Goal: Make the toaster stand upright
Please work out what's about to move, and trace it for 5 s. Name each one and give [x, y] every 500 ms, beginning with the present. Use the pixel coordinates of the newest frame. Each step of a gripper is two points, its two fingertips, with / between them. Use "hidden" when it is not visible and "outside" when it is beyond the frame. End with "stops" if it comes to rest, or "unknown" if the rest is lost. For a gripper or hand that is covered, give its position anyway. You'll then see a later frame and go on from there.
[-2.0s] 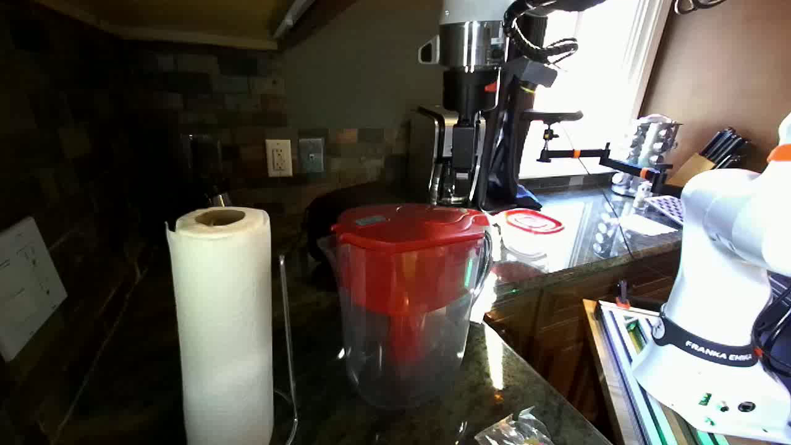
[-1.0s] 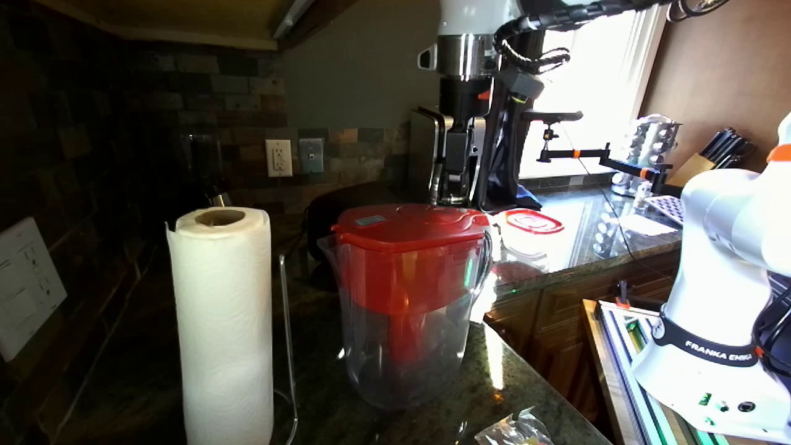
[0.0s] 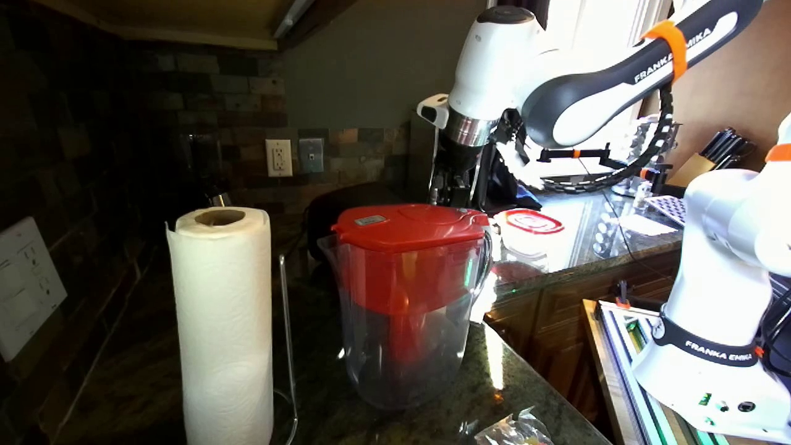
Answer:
gripper: [437, 187]/[444, 216] [436, 189]/[443, 219] [420, 176]/[428, 209] [417, 177]/[426, 211] [421, 186]/[429, 221] [418, 196]/[427, 233] [417, 196]/[424, 233] [409, 190]/[415, 227] [400, 192]/[404, 229] [391, 195]/[393, 233] [386, 192]/[386, 230]

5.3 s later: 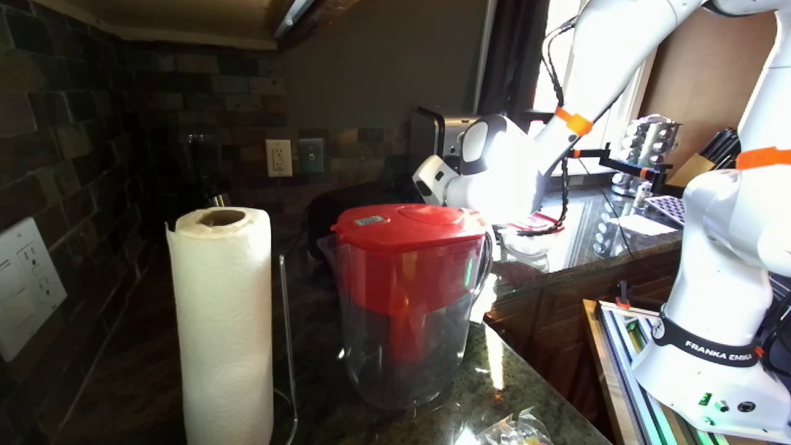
black and chrome toaster: [360, 231] [359, 230] [356, 226] [353, 222] [350, 219] [345, 215] [339, 211] [327, 213] stops
gripper: [385, 192]/[385, 229] [386, 189]/[385, 226] [385, 175]/[382, 212] [377, 165]/[375, 201] [366, 158]/[365, 193] [357, 151]/[356, 186] [356, 141]/[354, 175] [355, 144]/[353, 177] [356, 143]/[351, 175] [365, 146]/[357, 176] [397, 152]/[386, 178]

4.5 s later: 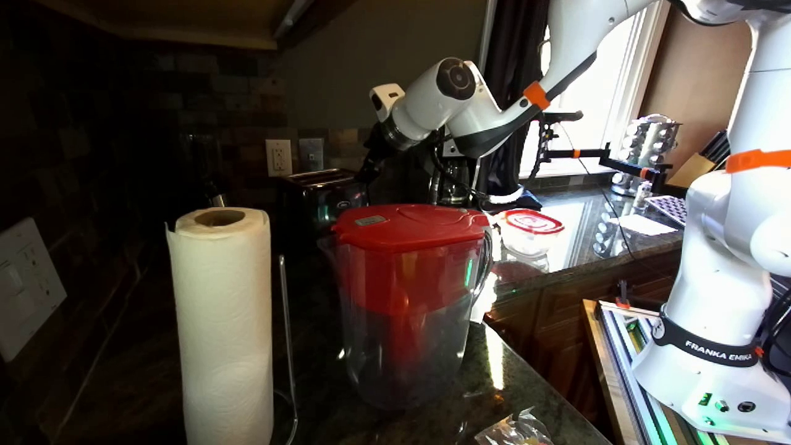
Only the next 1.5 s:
gripper: [367, 146]/[359, 176] [399, 152]/[388, 178] [421, 153]/[409, 175] [434, 149]/[420, 167]

